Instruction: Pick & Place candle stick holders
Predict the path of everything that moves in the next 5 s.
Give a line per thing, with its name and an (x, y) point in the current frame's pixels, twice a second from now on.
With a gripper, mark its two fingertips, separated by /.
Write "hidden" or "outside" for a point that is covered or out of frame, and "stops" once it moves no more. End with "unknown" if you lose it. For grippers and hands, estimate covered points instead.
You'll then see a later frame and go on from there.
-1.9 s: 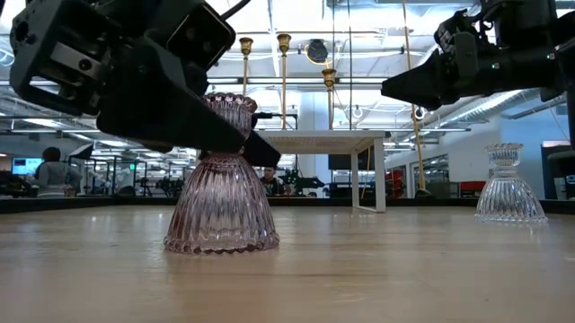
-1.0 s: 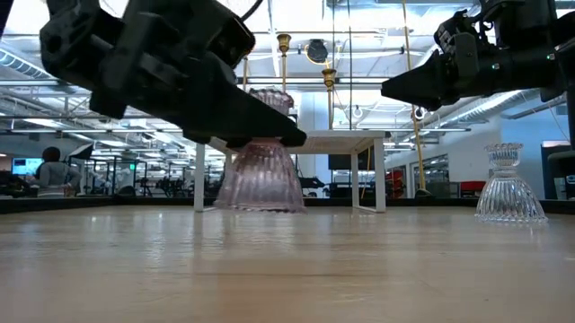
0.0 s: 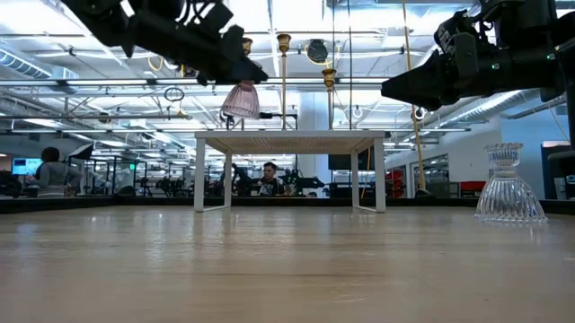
pink ribbed glass candle holder: (243, 92) (241, 103) (239, 115) (244, 113) (244, 114) (249, 113) stops
clear ribbed glass candle holder: (509, 184) (509, 184) (509, 184) (509, 184) (509, 184) (509, 184) (509, 184) (509, 184) (511, 184) (488, 179) (477, 192)
robot's left gripper: (261, 80)/(267, 78) (249, 102)/(256, 101) (241, 115)/(251, 115) (241, 108)/(252, 109) (241, 107)/(252, 108) (229, 87)/(240, 86) (216, 83)/(227, 81) stops
robot's right gripper: (383, 89)/(382, 94) (383, 89)/(382, 95) (391, 78)/(384, 86) (402, 91)/(387, 102) (434, 82)/(411, 95) (455, 117)/(430, 125) (479, 135)/(454, 142) (492, 163)/(470, 171) (485, 172)/(464, 179) (472, 184)/(463, 187) (446, 153)/(440, 155)

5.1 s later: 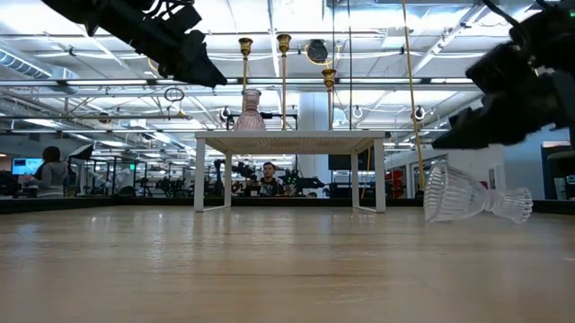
clear ribbed glass candle holder: (476, 196) (490, 196) (508, 196) (517, 195) (502, 193) (470, 189) (438, 190) (408, 194) (390, 195) stops
robot's right gripper: (440, 143)/(434, 146) (438, 120)/(421, 128) (527, 160)/(501, 169) (563, 222)/(524, 221) (542, 244)/(516, 240) (484, 208)/(468, 204) (453, 202)/(439, 195) (425, 177)/(411, 167) (414, 181)/(405, 171) (407, 200)/(403, 188) (411, 180)/(408, 171)

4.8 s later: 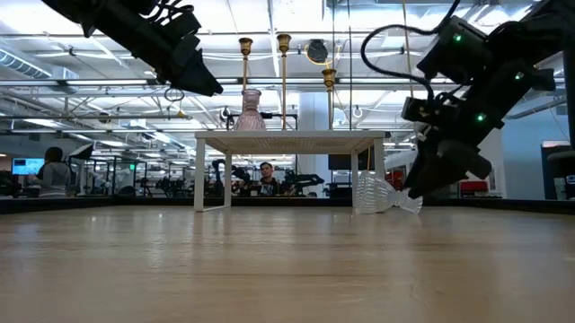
clear ribbed glass candle holder: (387, 196) (387, 196) (387, 196) (386, 196) (382, 196) (374, 196) (362, 196) stops
robot's left gripper: (214, 94)/(222, 91) (213, 94)/(222, 91) (214, 93)/(223, 89) (215, 93)/(223, 89) (215, 93)/(224, 89) (215, 92)/(223, 89) (220, 92)/(226, 82) (234, 100)/(239, 84) (280, 144)/(298, 130) (318, 180)/(343, 175) (323, 183)/(346, 179)
robot's right gripper: (408, 199)/(406, 189) (427, 177)/(425, 174) (424, 184)/(425, 184) (416, 199)/(420, 201) (408, 207)/(412, 209) (394, 203)/(399, 207) (384, 205)/(387, 207) stops

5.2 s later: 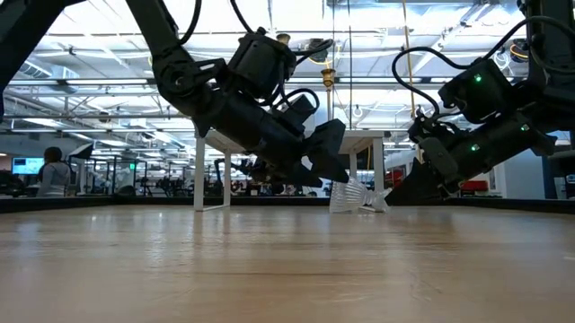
clear ribbed glass candle holder: (359, 195) (359, 195) (358, 195) (360, 191) (352, 138) (337, 54) (305, 8) (231, 0) (208, 0) hidden hidden
robot's left gripper: (322, 183)/(346, 179) (329, 182)/(351, 176) (348, 200)/(363, 197) (363, 194)/(365, 193) (364, 176)/(366, 175) (346, 58)/(347, 57) outside outside outside outside outside
robot's right gripper: (384, 207)/(385, 208) (384, 207)/(384, 207) (383, 206)/(384, 207) (390, 209)/(389, 211) (410, 153)/(400, 165) (411, 79)/(398, 94) (392, 45)/(382, 55) (374, 52)/(367, 61) (284, 42)/(288, 46) outside outside

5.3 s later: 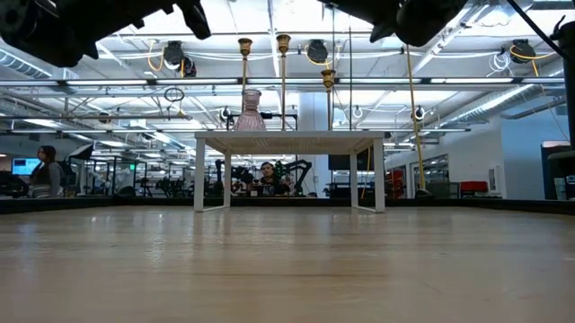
clear ribbed glass candle holder: hidden hidden (234, 0) (239, 1) (249, 10) (271, 42) (291, 88) (294, 108) (293, 110) (286, 108) (297, 111)
robot's left gripper: outside outside outside (251, 1)/outside (254, 37)/(254, 14) (251, 58)/(255, 38) (251, 58)/(255, 38) (251, 58)/(255, 38) (251, 58)/(255, 38) stops
robot's right gripper: outside outside outside outside outside/(243, 2) (255, 22)/(263, 24) (283, 83)/(292, 83) (282, 107)/(291, 108) (282, 109)/(295, 109) (279, 104)/(292, 104) (307, 69)/(319, 68)

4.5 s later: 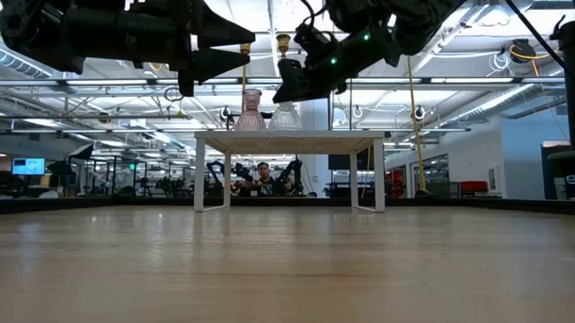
clear ribbed glass candle holder: (286, 108) (297, 111) stops
robot's right gripper: (279, 104)/(292, 104) (307, 69)/(319, 68) (388, 47)/(386, 57) outside outside outside outside outside outside outside/(562, 86) outside

